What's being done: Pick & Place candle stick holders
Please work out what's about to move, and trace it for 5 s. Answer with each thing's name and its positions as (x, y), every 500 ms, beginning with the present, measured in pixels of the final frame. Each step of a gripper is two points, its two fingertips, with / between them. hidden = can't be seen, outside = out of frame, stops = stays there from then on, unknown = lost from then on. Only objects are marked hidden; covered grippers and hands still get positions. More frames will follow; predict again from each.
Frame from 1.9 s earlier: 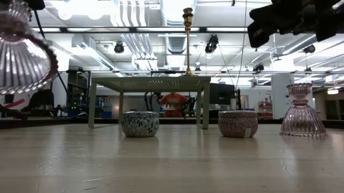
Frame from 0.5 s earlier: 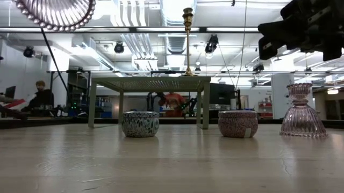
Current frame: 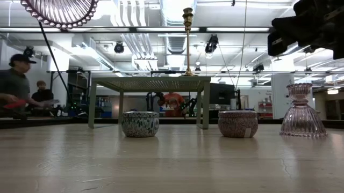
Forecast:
pink ribbed glass candlestick holder: (57, 2) (81, 1) (111, 5) (127, 17) (134, 34) (143, 48) (152, 62) (155, 70) stops
robot's left gripper: outside outside outside outside (124, 22)/(125, 21) (142, 37)/(142, 37) (150, 51)/(150, 51) (154, 61)/(155, 62) (158, 62)/(158, 62) stops
robot's right gripper: (272, 23)/(272, 23) (274, 42)/(274, 42) (279, 37)/(279, 37) (283, 43)/(283, 43) (282, 48)/(282, 48) (281, 49)/(281, 50) (281, 55)/(280, 55) (280, 58)/(280, 58) stops

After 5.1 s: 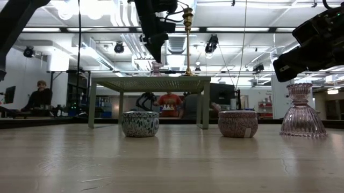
pink ribbed glass candlestick holder: (156, 72) (156, 72) (156, 72) (156, 72) (158, 72) (161, 72) (164, 72) (169, 72) stops
robot's left gripper: (159, 61)/(160, 61) (157, 54)/(158, 55) (150, 47)/(152, 47) (142, 64)/(144, 66) (147, 67)/(149, 69) (153, 69)/(154, 71) (159, 70)/(161, 73) (158, 70)/(160, 72) (159, 70)/(161, 72) (135, 49)/(135, 47) outside

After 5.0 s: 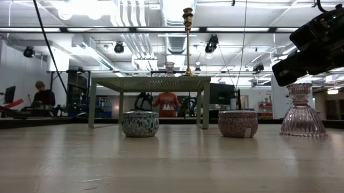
robot's left gripper: outside outside outside outside outside outside outside outside (77, 20)/(76, 19) (134, 21)/(134, 20) (153, 45)/(153, 44)

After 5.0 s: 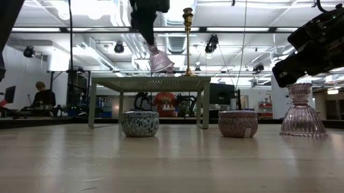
pink ribbed glass candlestick holder: (159, 58) (161, 64) (161, 67) (160, 67) (161, 67) (161, 67) (161, 67) (161, 67) (162, 67) (165, 68) (168, 68)
robot's left gripper: (153, 45)/(153, 44) (158, 56)/(158, 56) (158, 57)/(159, 57) (164, 53)/(165, 53) (155, 52)/(156, 52) (154, 39)/(155, 39) (149, 50)/(151, 50) (151, 64)/(152, 63) (155, 72)/(155, 71) (156, 70)/(157, 70) (159, 74)/(160, 74)

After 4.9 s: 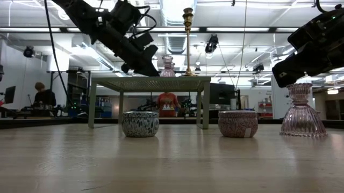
pink ribbed glass candlestick holder: (303, 111) (303, 111) (303, 111) (303, 111) (303, 111) (303, 111) (303, 111) (303, 111) (296, 104) (285, 91) (224, 61)
robot's left gripper: (159, 74)/(159, 74) (161, 59)/(162, 59) (140, 34)/(140, 33) (108, 32)/(108, 31) (92, 47)/(91, 46) stops
robot's right gripper: (276, 66)/(276, 66) (276, 66)/(276, 66) (276, 66)/(276, 66) (274, 36)/(274, 36) (283, 7)/(283, 7) (278, 21)/(274, 25) (306, 45)/(296, 53) (312, 81)/(303, 83) (307, 98)/(301, 98) (286, 73)/(285, 73) (233, 35)/(231, 36)

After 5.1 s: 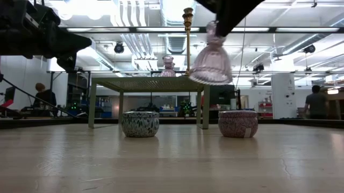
pink ribbed glass candlestick holder: (212, 55) (189, 91) (179, 110) stops
robot's left gripper: (91, 48)/(91, 47) (91, 48)/(91, 47) (91, 48)/(91, 47) (92, 48)/(91, 47) (95, 29)/(94, 28) outside outside (183, 18)/(184, 8) (188, 48)/(188, 43) (180, 68)/(178, 69) (180, 88)/(179, 90)
robot's right gripper: (222, 36)/(220, 36) (196, 79)/(194, 79) (184, 92)/(181, 91) (199, 58)/(189, 59) outside outside outside (295, 4)/(295, 4) (298, 26)/(298, 26) (294, 42)/(294, 42) (292, 44)/(292, 44)

